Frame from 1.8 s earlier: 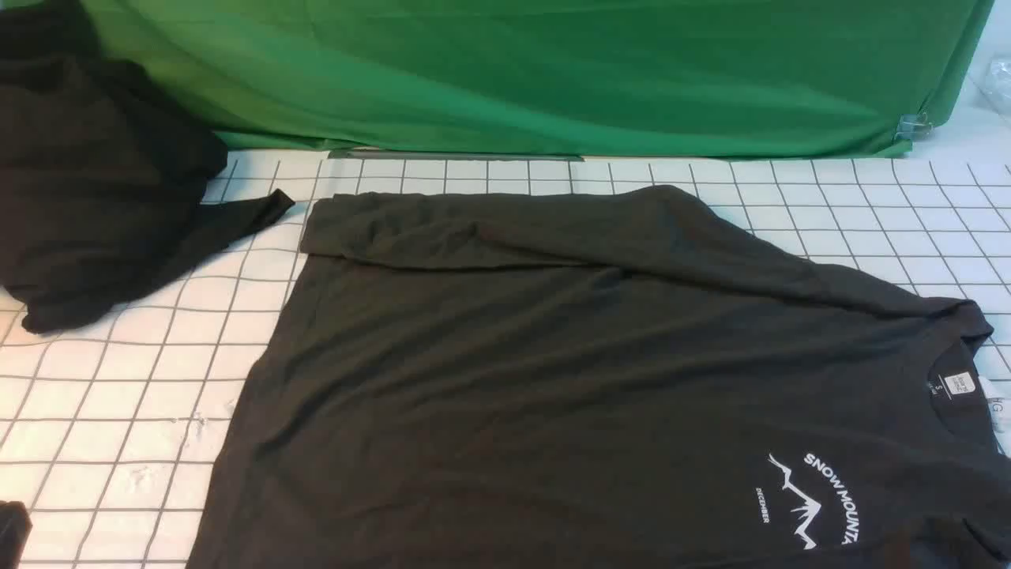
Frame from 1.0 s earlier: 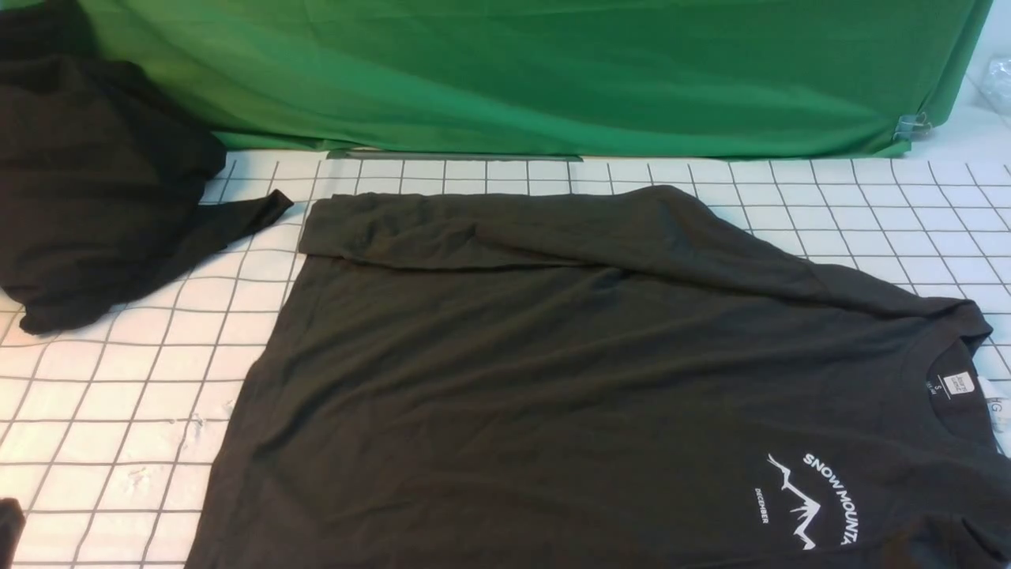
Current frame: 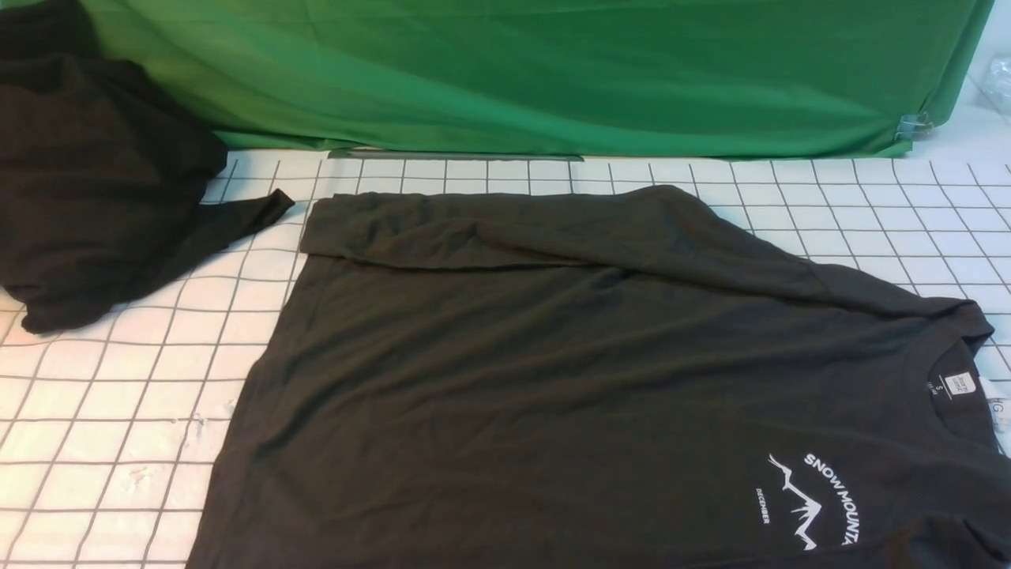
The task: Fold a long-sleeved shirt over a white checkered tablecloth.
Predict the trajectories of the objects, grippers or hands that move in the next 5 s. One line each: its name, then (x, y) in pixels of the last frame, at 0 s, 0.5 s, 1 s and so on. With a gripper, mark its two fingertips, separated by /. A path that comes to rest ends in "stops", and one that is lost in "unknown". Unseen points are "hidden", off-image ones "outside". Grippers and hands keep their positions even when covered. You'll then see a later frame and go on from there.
robot's left gripper: outside outside outside outside outside outside outside outside outside outside (283, 320)/(287, 324)
robot's right gripper: outside outside (919, 389)/(921, 388) (901, 371)/(903, 370) (900, 368)/(902, 367) (895, 364)/(897, 363) (893, 361)/(895, 360) (886, 350)/(888, 349) (886, 349)/(887, 348) (885, 348)/(887, 347) (879, 338)/(881, 337)

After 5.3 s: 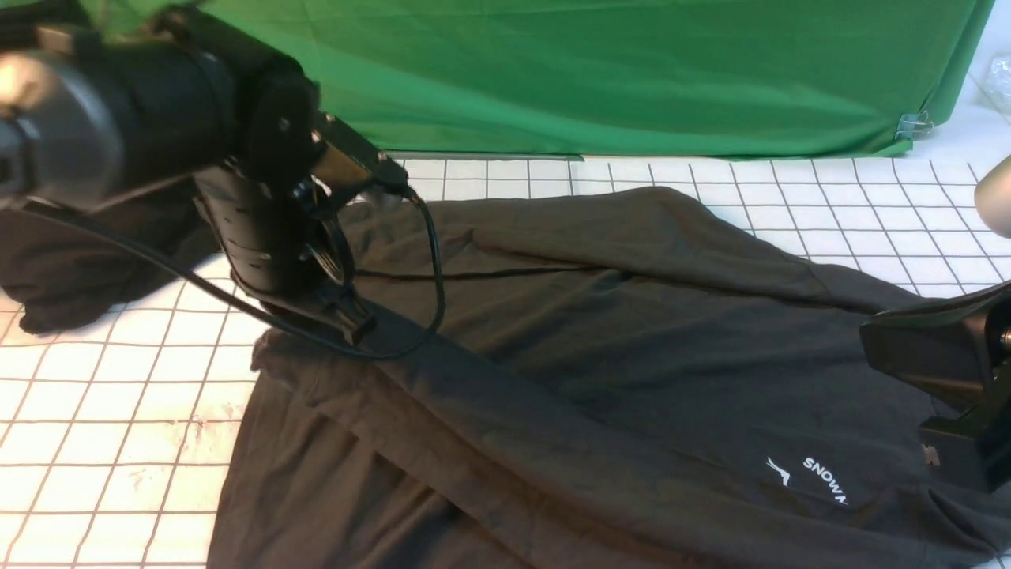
robot's left gripper: (300, 314)/(303, 317) (289, 284)/(315, 312) (274, 190)/(337, 199) (289, 234)/(344, 228) (314, 231)/(324, 230) (315, 190)/(318, 190) (309, 142)/(312, 142) (284, 383)/(287, 382) (247, 528)/(296, 525) outside outside
robot's right gripper: (879, 338)/(880, 337) (878, 339)/(880, 337) (868, 351)/(870, 350) (868, 363)/(870, 362) (868, 366)/(870, 365) (867, 366)/(870, 365) (996, 259)/(1000, 258) outside outside outside outside

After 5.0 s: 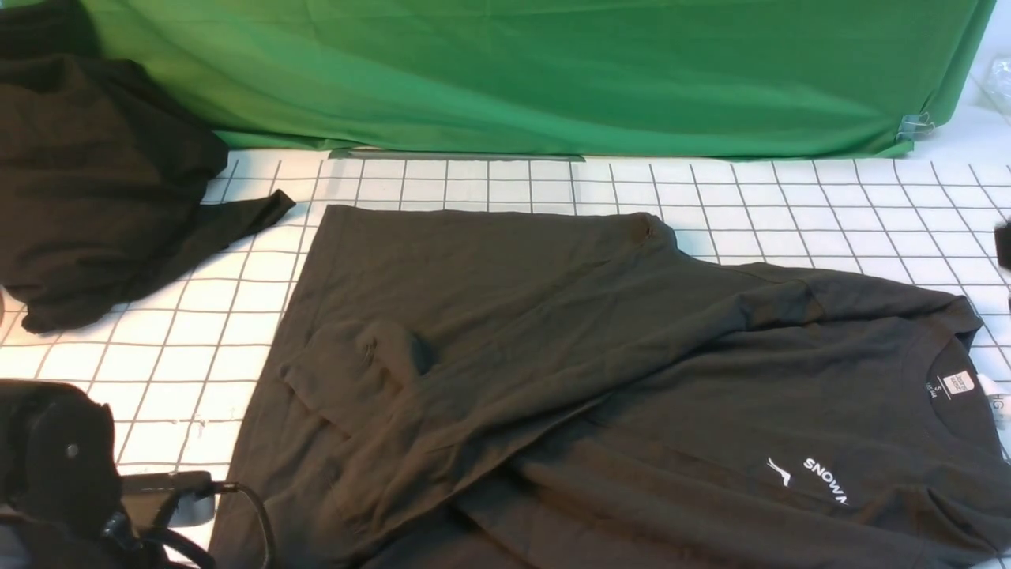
dark long-sleeved shirt: (591, 408) (570, 413) (566, 414) (566, 414) (567, 412) (573, 386) (584, 332) (579, 305) stops
robot's left gripper: outside outside outside outside outside (211, 393)/(215, 393) (266, 148)/(269, 148) (288, 167)/(291, 166) (243, 143)/(289, 134) (418, 207)/(419, 207) (427, 348)/(427, 348)
robot's right gripper: outside (956, 517)/(957, 517) outside outside outside (902, 477)/(906, 474) (854, 298)/(857, 296) (771, 236)/(776, 233) (759, 212)/(804, 197) (964, 269)/(972, 269) (894, 320)/(939, 324)

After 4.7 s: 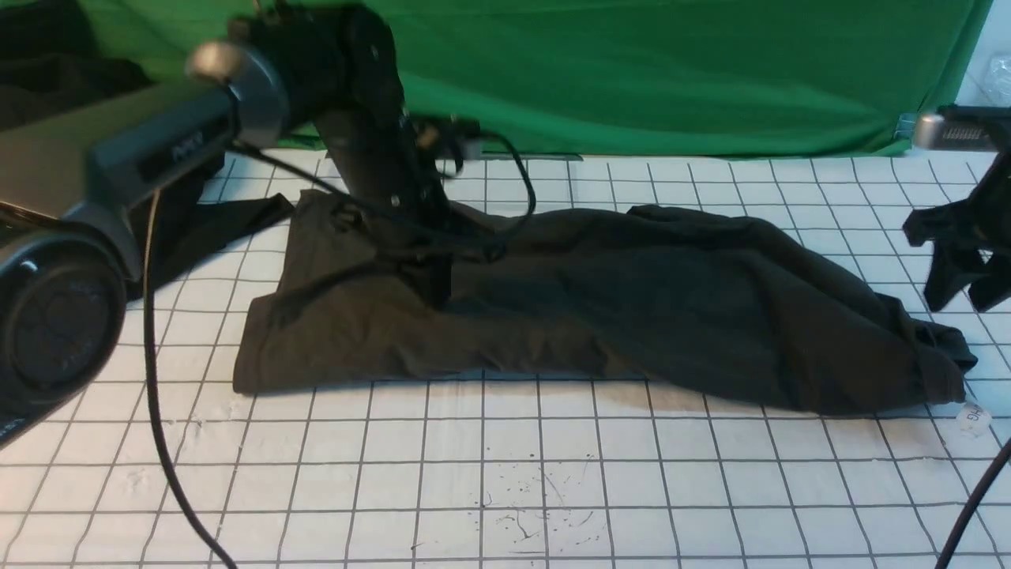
robot's left gripper: (441, 296)/(441, 296) (426, 348)/(426, 348) (427, 348)/(427, 348) (427, 348)/(427, 348) (461, 318)/(461, 318) (467, 353)/(467, 353) stops
robot's right gripper: (930, 301)/(972, 304) (910, 345)/(921, 345) (1008, 316)/outside (1000, 263)/outside (953, 359)/(990, 364) (932, 374)/(957, 379) (1009, 376)/(1009, 376) outside (952, 378)/(994, 385) (991, 395)/(994, 395) outside

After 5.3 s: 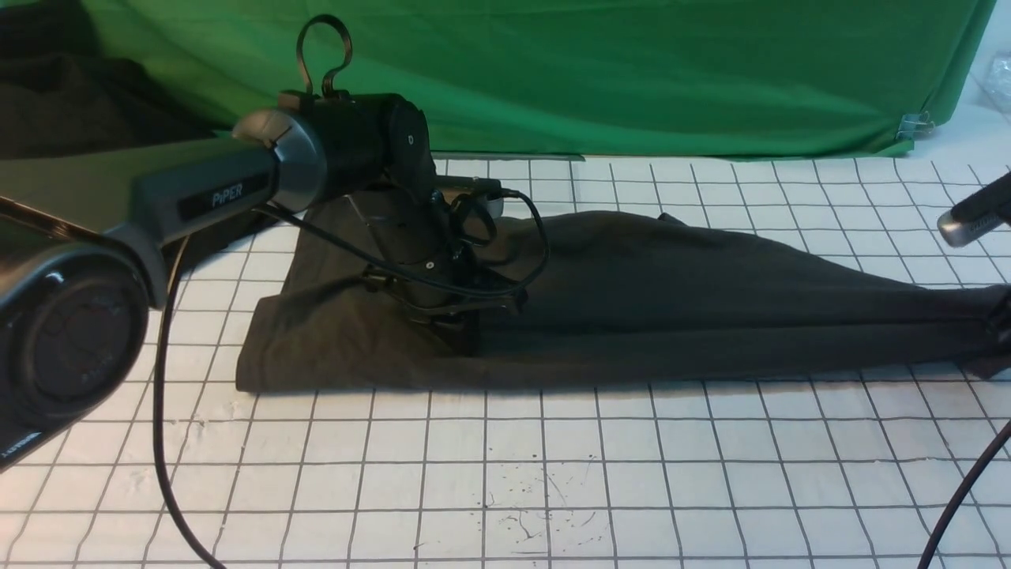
dark long-sleeved shirt: (591, 303) (592, 304) (591, 307) (591, 308) (593, 310) (594, 313) (596, 314) (597, 315) (597, 316) (597, 318) (638, 321)
robot's left gripper: (467, 355)/(467, 355) (466, 357)/(466, 357) (466, 357)/(466, 357) (466, 357)/(466, 357) (467, 356)/(467, 356) (458, 357)/(458, 357) (402, 301)/(402, 301) (358, 355)/(359, 355) (311, 254)/(311, 254) (315, 267)/(316, 267) (302, 254)/(302, 254)
robot's right gripper: outside outside (987, 393)/outside (959, 393)/(994, 396) outside outside (967, 257)/(969, 257) (984, 392)/(986, 393) (998, 325)/outside (913, 369)/(982, 382) outside

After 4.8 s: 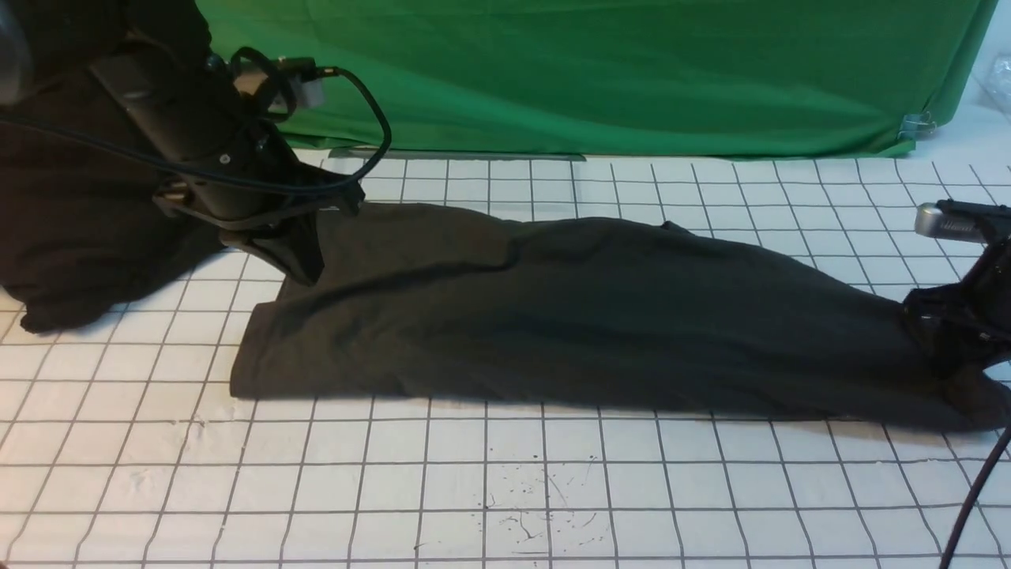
dark long-sleeved shirt: (600, 318) (695, 326) (619, 307) (588, 311) (556, 316) (537, 319) stops
robot's left gripper: (314, 272)/(314, 272) (287, 219)/(287, 219) (302, 217)/(302, 217) (302, 217)/(303, 217) (294, 217)/(294, 217) (330, 229)/(330, 229) (330, 263)/(376, 265) (363, 282)/(367, 282) (360, 235)/(363, 235) (328, 241)/(374, 239) (261, 151)/(262, 152)
robot's right gripper: (940, 376)/(948, 377) outside (645, 124)/(653, 126) (410, 220)/(419, 223) (384, 230)/(441, 243) (696, 191)/(697, 191) (700, 215)/(700, 215) (697, 210)/(697, 209) (683, 217)/(683, 217) (673, 251)/(674, 251) (850, 86)/(851, 85)

